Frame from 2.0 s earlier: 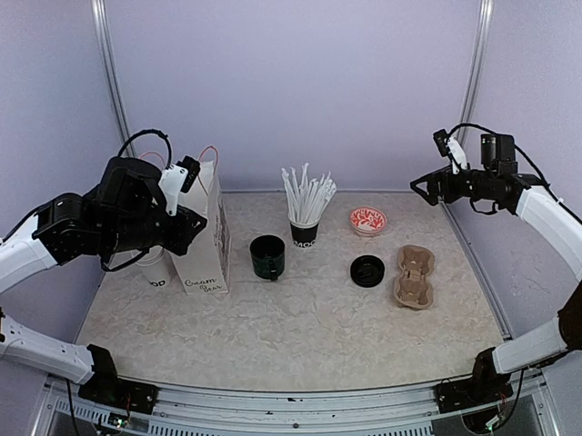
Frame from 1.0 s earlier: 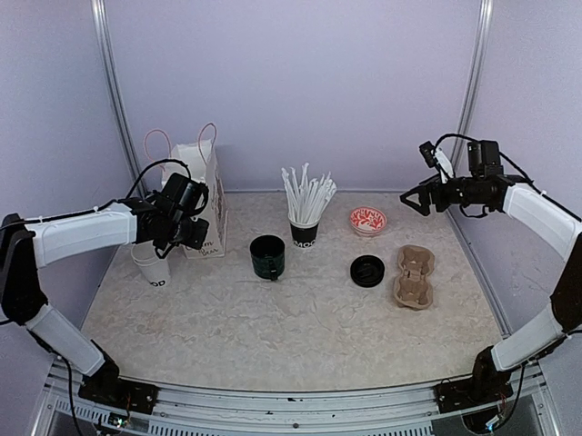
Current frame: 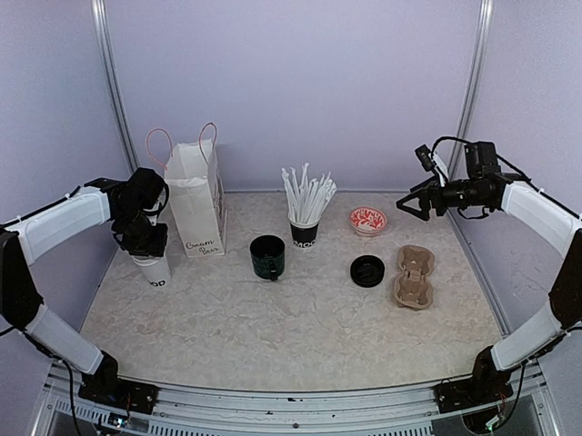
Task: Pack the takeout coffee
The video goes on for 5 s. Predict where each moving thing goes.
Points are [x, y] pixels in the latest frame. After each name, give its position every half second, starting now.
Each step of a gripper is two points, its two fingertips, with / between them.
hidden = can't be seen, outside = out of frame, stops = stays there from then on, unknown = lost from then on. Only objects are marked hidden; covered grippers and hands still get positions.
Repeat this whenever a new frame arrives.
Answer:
white paper cup: [153, 268] [151, 268] [173, 262] [220, 262] [260, 269] [278, 276] [269, 280] [267, 282] [269, 281] [266, 285] [277, 290]
white paper cup: [151, 263] [149, 263] [171, 258] [217, 259] [256, 265] [274, 271] [266, 275] [264, 278] [265, 277] [263, 280] [264, 273]
robot's left gripper: [149, 254]/[162, 254] [157, 253]/[160, 253] [158, 241]/[159, 241] [218, 246]/[219, 246] [263, 257]/[264, 258] [274, 263]/[274, 263] [272, 266]/[272, 266] [267, 270]/[268, 270] [273, 269]/[273, 269] [270, 273]/[270, 273] [268, 274]/[269, 274]
robot's right gripper: [398, 204]/[412, 192] [397, 206]/[411, 194] [397, 206]/[409, 195] [344, 228]/[348, 214] [297, 252]/[305, 246] [284, 251]/[289, 252] [280, 261]/[292, 262] [281, 269]/[292, 271] [282, 262]/[287, 268] [278, 267]/[288, 272] [277, 272]/[290, 275]

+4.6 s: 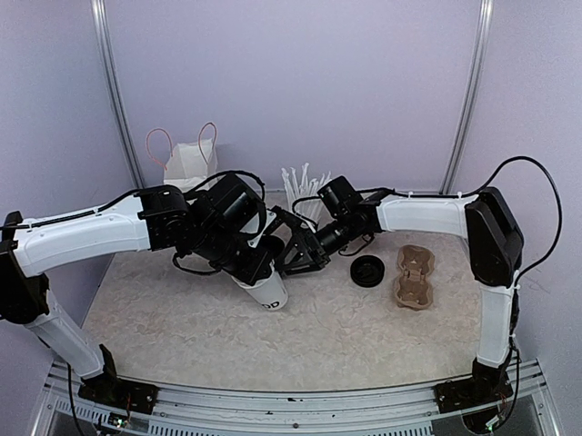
white paper cup: [265, 287] [279, 290] [292, 294] [298, 295] stops
white paper cup: [261, 282] [265, 272] [269, 262] [239, 259] [184, 261] [130, 263] stops
robot's left gripper: [269, 274]/[269, 274] [268, 274]/[268, 274] [273, 262]/[274, 262] [238, 242]/[239, 243] [151, 250]/[152, 250] [136, 249]/[137, 249] [139, 254]/[144, 254] [152, 206]/[171, 207] [197, 196]/[223, 203] [200, 196]/[227, 203] [201, 199]/[227, 206]
robot's right gripper: [277, 268]/[288, 273] [277, 272]/[290, 275] [290, 260]/[303, 260] [315, 234]/[323, 229] [322, 236]/[328, 226] [325, 239]/[331, 227] [326, 242]/[333, 229] [349, 258]/[355, 243] [377, 271]/[376, 255] [382, 284]/[377, 269] [383, 286]/[378, 277]

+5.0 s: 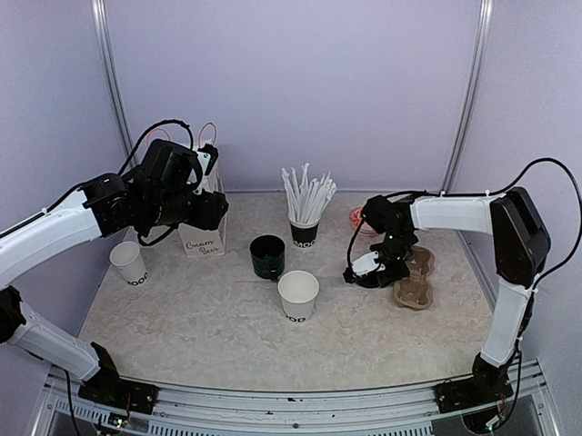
white paper cup: [298, 295] [298, 295] [298, 295] [298, 295] [298, 295] [298, 295] [298, 295] [298, 295] [298, 295] [287, 303] [272, 314]
black cup lid: [369, 271] [351, 242] [332, 212] [321, 188] [320, 180] [317, 184] [316, 189] [302, 203] [269, 224] [259, 252] [258, 282]
robot's left gripper: [201, 200]/[227, 208] [201, 202]/[227, 210] [223, 211]/[259, 231] [267, 187]/[301, 217] [293, 181]/[327, 212] [299, 177]/[328, 204] [304, 180]/[325, 203] [282, 189]/[305, 208] [250, 213]/[276, 230] [236, 249]/[260, 269] [241, 274]/[262, 296]
robot's right gripper: [383, 287]/[378, 277] [378, 278]/[377, 275] [347, 245]/[346, 243] [335, 190]/[333, 189] [333, 187]/[332, 186] [330, 193]/[328, 193] [330, 195]/[327, 194] [347, 228]/[339, 220] [322, 266]/[324, 258] [304, 295]/[305, 286] [291, 318]/[291, 309]

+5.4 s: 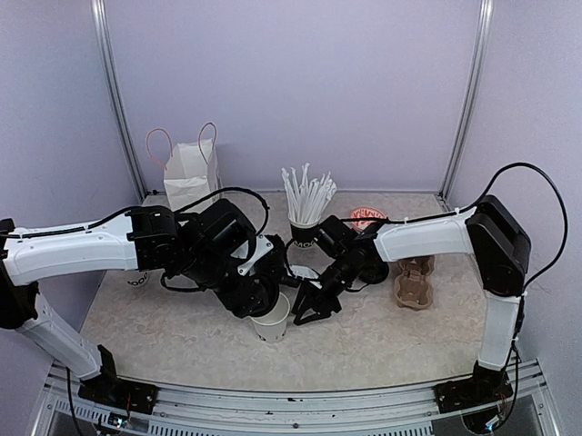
black cup lid: [260, 295] [265, 298] [269, 300] stops
robot's left gripper: [246, 283]/[266, 306] [252, 286]/[271, 310] [255, 288]/[274, 312] [261, 291]/[280, 315] [259, 278]/[287, 307] [232, 278]/[260, 288] [240, 292]/[260, 296] [248, 297]/[260, 299] [252, 300]/[261, 301] [252, 293]/[264, 293] [246, 250]/[273, 258]
robot's right gripper: [296, 322]/[295, 312] [305, 310]/[304, 300] [306, 310]/[305, 300] [309, 307]/[307, 298] [311, 303]/[309, 294] [299, 297]/[299, 294] [294, 299]/[294, 297] [291, 304]/[291, 304] [291, 305]/[292, 307] [291, 306]/[293, 306] [299, 292]/[301, 281]

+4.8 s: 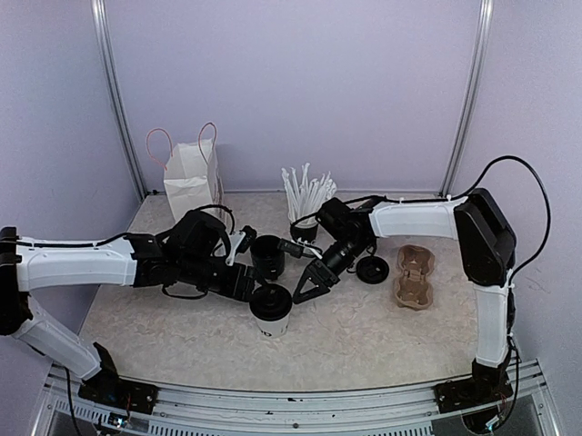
white paper cup: [271, 312] [271, 312] [271, 312] [272, 312] [271, 314] [274, 316] [277, 318] [291, 302] [308, 282] [325, 262] [338, 250]
black cup lid: [271, 302] [271, 302] [271, 302] [272, 302] [271, 304] [274, 305] [277, 307] [291, 290] [309, 268] [326, 247] [340, 236]
robot's left gripper: [250, 285]/[269, 290] [225, 198]/[262, 206] [178, 144]/[219, 141] [180, 154]/[221, 154] [184, 160]/[225, 162] [185, 163]/[225, 164] [186, 164]/[227, 165] [187, 164]/[227, 166] [189, 166]/[229, 169] [197, 171]/[237, 175] [211, 181]/[251, 189]
robot's right gripper: [294, 302]/[296, 298] [303, 279]/[302, 261] [278, 287]/[273, 259] [276, 303]/[270, 275] [275, 313]/[266, 285] [273, 319]/[263, 290] [277, 321]/[266, 289] [282, 324]/[271, 292] [282, 318]/[273, 289] [326, 252]/[331, 232] [345, 226]/[356, 212]

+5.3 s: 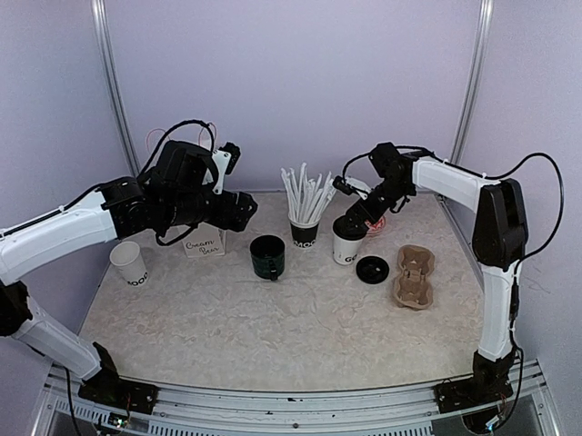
white paper cup: [129, 263] [129, 263] [129, 263] [129, 263] [129, 263] [129, 264] [146, 258] [203, 253] [250, 289] [260, 301] [270, 312]
robot's left gripper: [222, 197]/[255, 208] [251, 229]/[276, 240] [271, 234]/[290, 242] [219, 235]/[240, 240] [124, 246]/[145, 243] [129, 252]/[141, 251] [144, 255]/[145, 255] [218, 236]/[219, 236] [268, 287]/[269, 287] [284, 312]/[284, 313] [280, 312]/[286, 319]
robot's right gripper: [343, 232]/[357, 219] [346, 226]/[361, 212] [359, 228]/[371, 211] [368, 246]/[376, 226] [369, 252]/[375, 231] [369, 256]/[375, 234] [370, 258]/[375, 237] [376, 282]/[378, 265] [378, 292]/[378, 276] [376, 291]/[376, 276] [372, 283]/[372, 280]

